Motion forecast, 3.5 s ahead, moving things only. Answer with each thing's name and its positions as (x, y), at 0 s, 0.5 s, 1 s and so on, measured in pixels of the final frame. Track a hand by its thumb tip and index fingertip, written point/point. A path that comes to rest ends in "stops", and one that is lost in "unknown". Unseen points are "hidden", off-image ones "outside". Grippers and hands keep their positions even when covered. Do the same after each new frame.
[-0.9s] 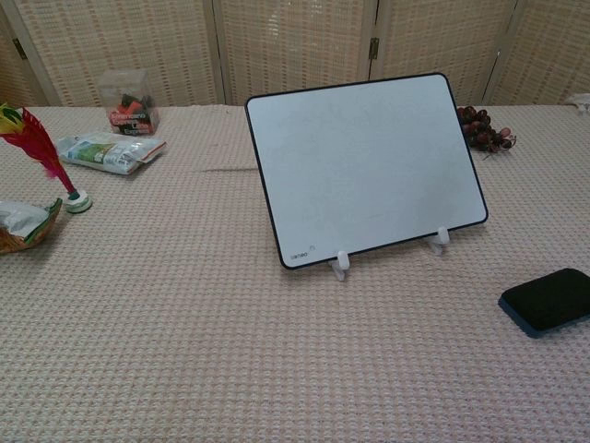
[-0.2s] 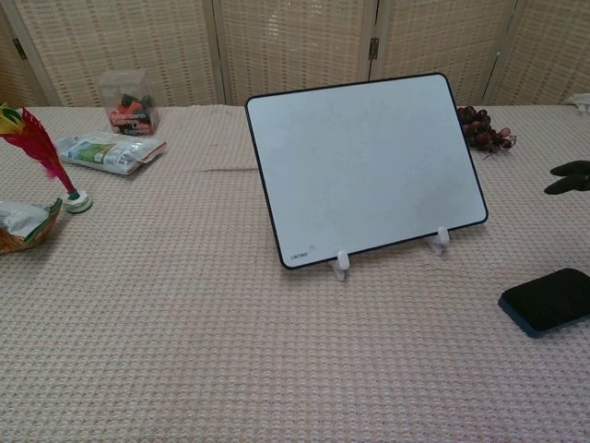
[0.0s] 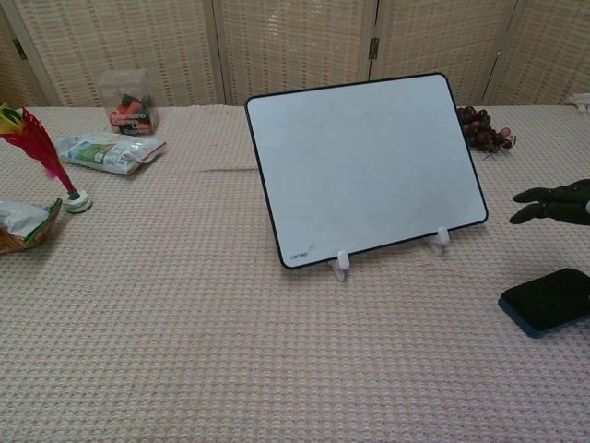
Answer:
black and blue whiteboard eraser: (550, 302) (550, 302) (550, 302) (532, 256) (477, 159) (435, 126) (427, 129) (423, 131)
right robot hand: (588, 286)/(510, 221) (588, 316)/(521, 264) (578, 317)/(530, 281) (551, 270)/(518, 237) (486, 176)/(468, 140) (444, 144)/(429, 104) (442, 148)/(432, 85) (441, 150)/(433, 74)

